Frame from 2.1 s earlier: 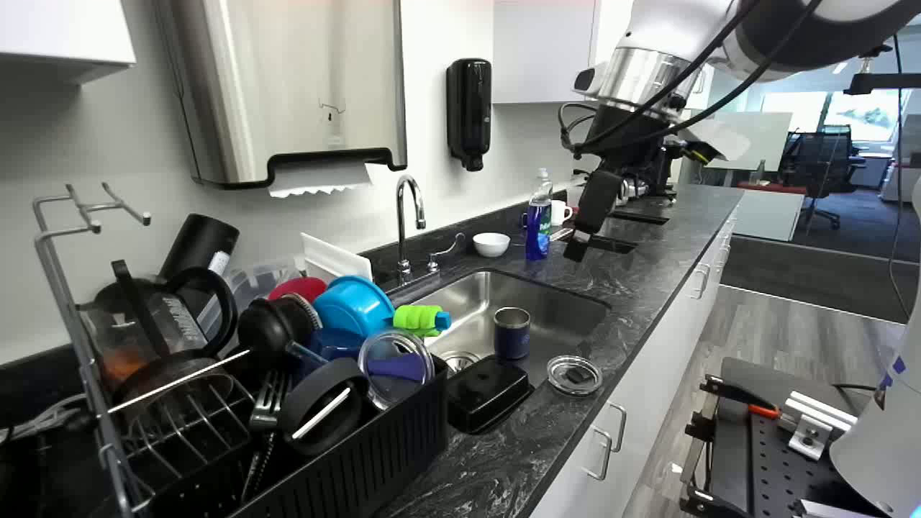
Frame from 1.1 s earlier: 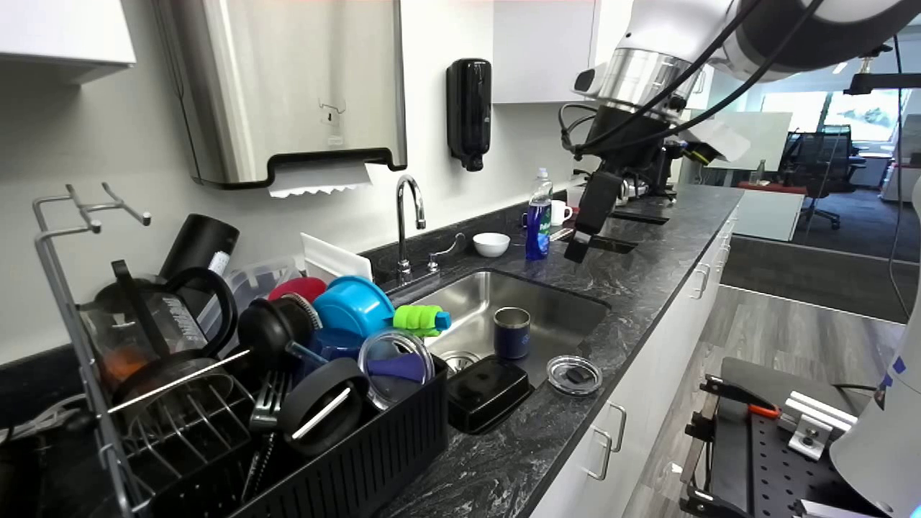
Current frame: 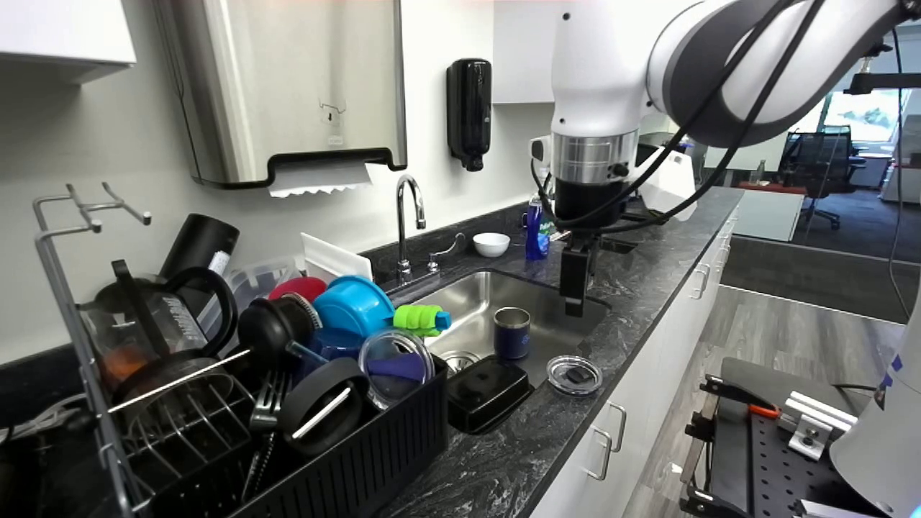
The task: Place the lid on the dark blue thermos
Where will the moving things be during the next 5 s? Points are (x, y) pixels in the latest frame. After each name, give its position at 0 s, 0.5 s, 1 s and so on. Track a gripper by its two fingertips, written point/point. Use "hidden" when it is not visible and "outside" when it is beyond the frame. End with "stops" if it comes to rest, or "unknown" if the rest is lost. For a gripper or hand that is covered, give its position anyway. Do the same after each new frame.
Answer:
gripper: (583, 273)/(573, 310) (567, 291)/(563, 331) (574, 310)/(584, 351) (598, 331)/(621, 375) (597, 330)/(619, 374) (582, 329)/(606, 373) (574, 342)/(598, 386) (575, 356)/(603, 401) (573, 362)/(602, 409) (576, 373)/(597, 407) (582, 387)/(587, 394)

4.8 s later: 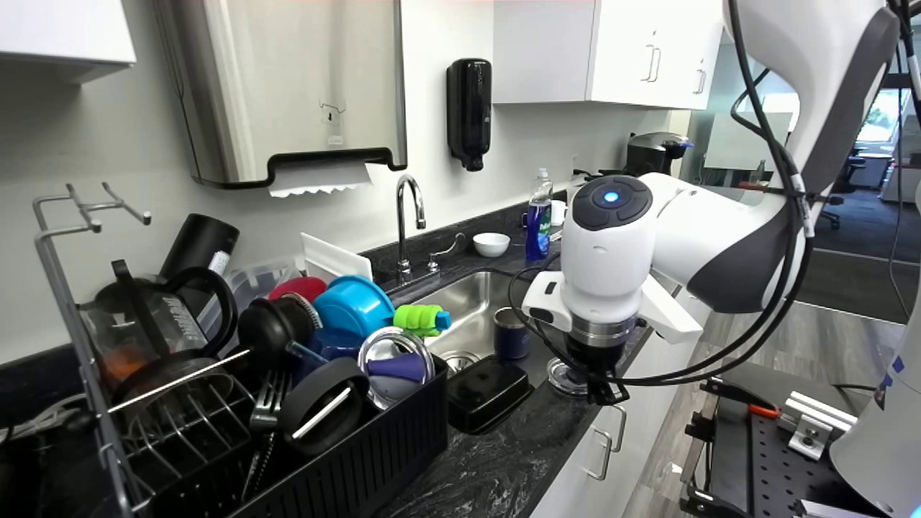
clear plastic lid: (574, 376) (571, 374) (567, 368) (558, 341) (548, 310) (535, 296) (525, 297) (522, 299) (518, 301) (513, 301) (511, 298)
gripper: (580, 382)/(592, 400) (582, 387)/(585, 392) (578, 382)/(580, 386) (564, 355)/(565, 359) (553, 315)/(553, 319) (531, 294)/(530, 297) (521, 303)/(520, 306) (521, 310)/(520, 313) (514, 307)/(513, 310) (508, 306)/(507, 308) (505, 302)/(504, 304)

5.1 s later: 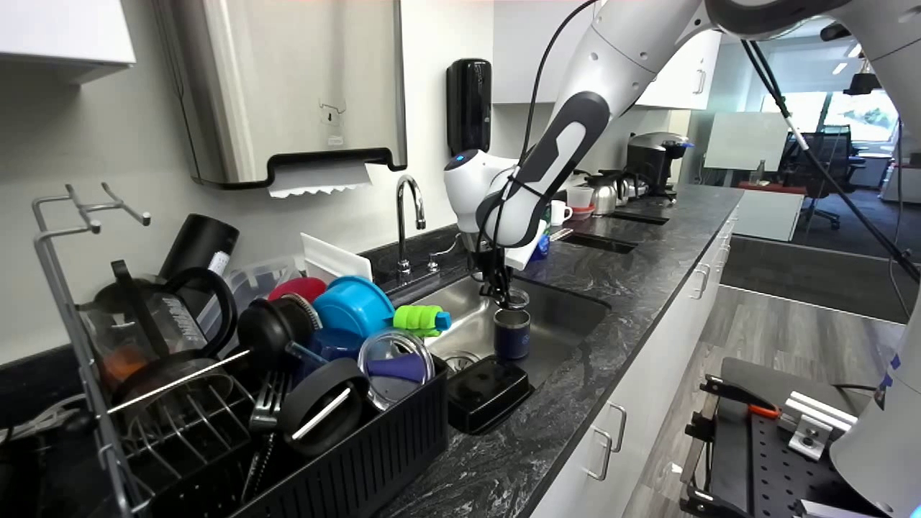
gripper: (506, 302)/(504, 305) (507, 304)/(505, 307) (507, 305)/(506, 308) (506, 306)/(505, 309) (506, 313)/(505, 315) (506, 315)/(505, 317) (507, 315)/(505, 318) (506, 318)/(505, 321) (506, 318)/(505, 321) (510, 314)/(503, 330) (510, 298)/(498, 325)

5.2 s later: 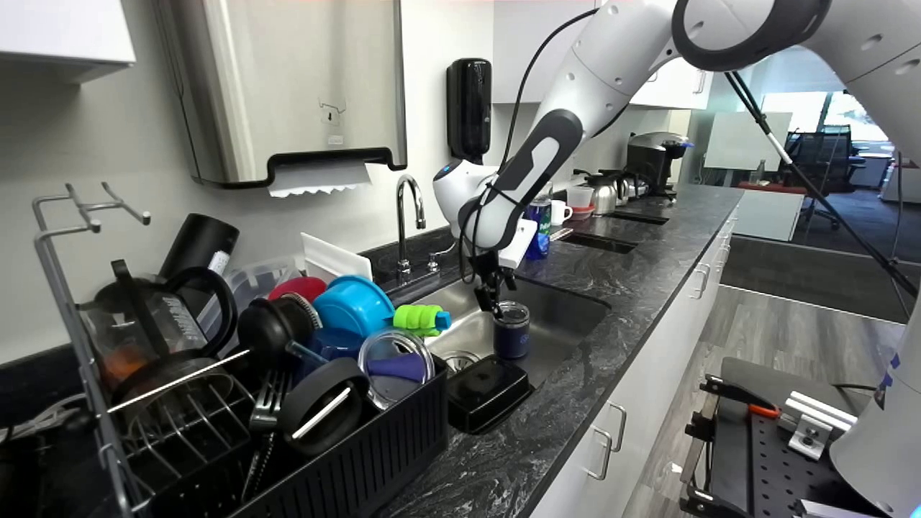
gripper: (511, 290)/(500, 316) (517, 279)/(511, 299) (526, 286)/(509, 299) (510, 285)/(488, 296) (513, 285)/(489, 295) (509, 294)/(497, 299) (507, 301)/(507, 301) (505, 304)/(505, 304) (504, 304)/(504, 304) (505, 311)/(505, 311) (505, 311)/(505, 311)

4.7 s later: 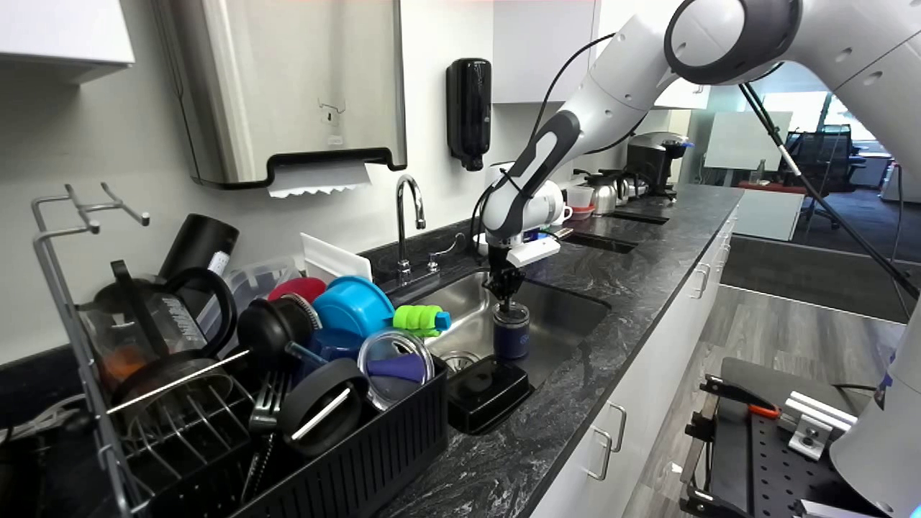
clear plastic lid: (511, 312) (511, 312) (511, 313) (511, 314) (511, 314) (511, 314) (515, 314) (520, 315) (528, 316) (537, 318) (537, 318)
dark blue thermos: (511, 334) (511, 334) (511, 334) (511, 334) (511, 334) (511, 334) (515, 334) (520, 335) (528, 337) (537, 338) (537, 338)
gripper: (505, 311)/(505, 311) (505, 311)/(505, 312) (505, 312)/(505, 312) (503, 311)/(503, 311) (504, 311)/(504, 311) (506, 312)/(506, 312) (508, 313)/(508, 313) (512, 314)/(511, 314) (529, 318)/(529, 319) (535, 316)/(535, 316) (531, 292)/(531, 293)

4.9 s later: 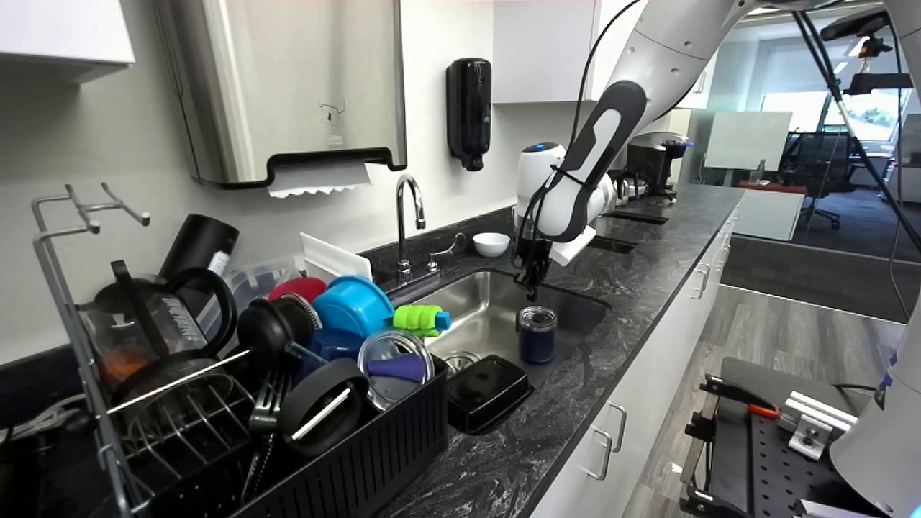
gripper: (531, 300)/(531, 300) (535, 289)/(534, 290) (532, 312)/(532, 313) (533, 312)/(533, 312) (537, 318)/(537, 319) (535, 319)/(535, 319) (535, 319)/(535, 320) (535, 319)/(535, 320) (538, 322)/(538, 322) (537, 309)/(537, 309) (539, 293)/(538, 293)

